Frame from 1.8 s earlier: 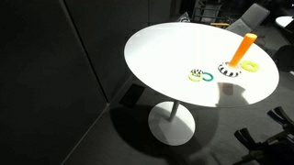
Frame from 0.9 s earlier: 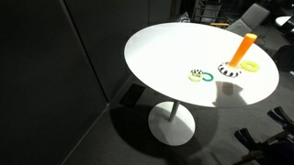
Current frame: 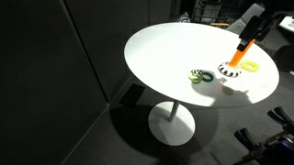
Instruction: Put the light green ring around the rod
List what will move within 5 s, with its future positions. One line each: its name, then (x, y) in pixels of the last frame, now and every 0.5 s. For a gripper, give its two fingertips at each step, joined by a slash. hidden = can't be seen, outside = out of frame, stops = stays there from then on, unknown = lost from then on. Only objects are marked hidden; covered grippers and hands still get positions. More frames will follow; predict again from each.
gripper: (258, 41)/(240, 50) (247, 51)/(231, 60) (245, 52)/(229, 60) (232, 56)/(217, 63) (219, 60)/(206, 66) (209, 63)/(198, 69) (203, 66)/(193, 72) (202, 66)/(192, 72) (202, 67)/(193, 73) (202, 70)/(192, 75) (197, 72)/(194, 74)

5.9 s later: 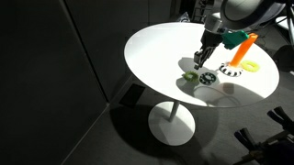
gripper: (200, 67)/(196, 69) (206, 67)/(197, 72) (206, 67)/(196, 73) (205, 67)/(195, 73) (204, 68)/(195, 74) (200, 71)/(196, 74) (198, 71)/(198, 72) (200, 69)/(196, 72) (204, 68)/(196, 74) (207, 67)/(198, 75) (207, 67)/(199, 75)

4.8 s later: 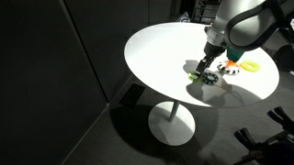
light green ring: (195, 76) (195, 76) (195, 77) (196, 75) (197, 72) (200, 62) (208, 50) (224, 39) (236, 32) (244, 31) (250, 34)
gripper: (207, 67)/(199, 75) (206, 67)/(198, 76) (204, 69)/(197, 76) (200, 72)/(197, 74) (201, 69)/(199, 70) (203, 60)/(201, 61) (213, 48)/(211, 50) (229, 37)/(226, 39) (242, 30)/(239, 32) (250, 29)/(247, 30) (257, 31)/(254, 32)

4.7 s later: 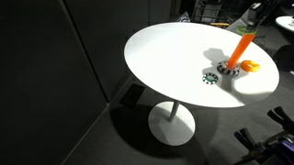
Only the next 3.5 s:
light green ring: (246, 31) (252, 35) (256, 34) (257, 37) (238, 57) (233, 62) stops
gripper: (253, 29)/(250, 30) (258, 32)/(256, 34) (262, 33)/(259, 34) (264, 33)/(261, 34) (270, 31)/(259, 36) (275, 28)/(260, 34) (275, 23)/(261, 30) (266, 25)/(254, 33)

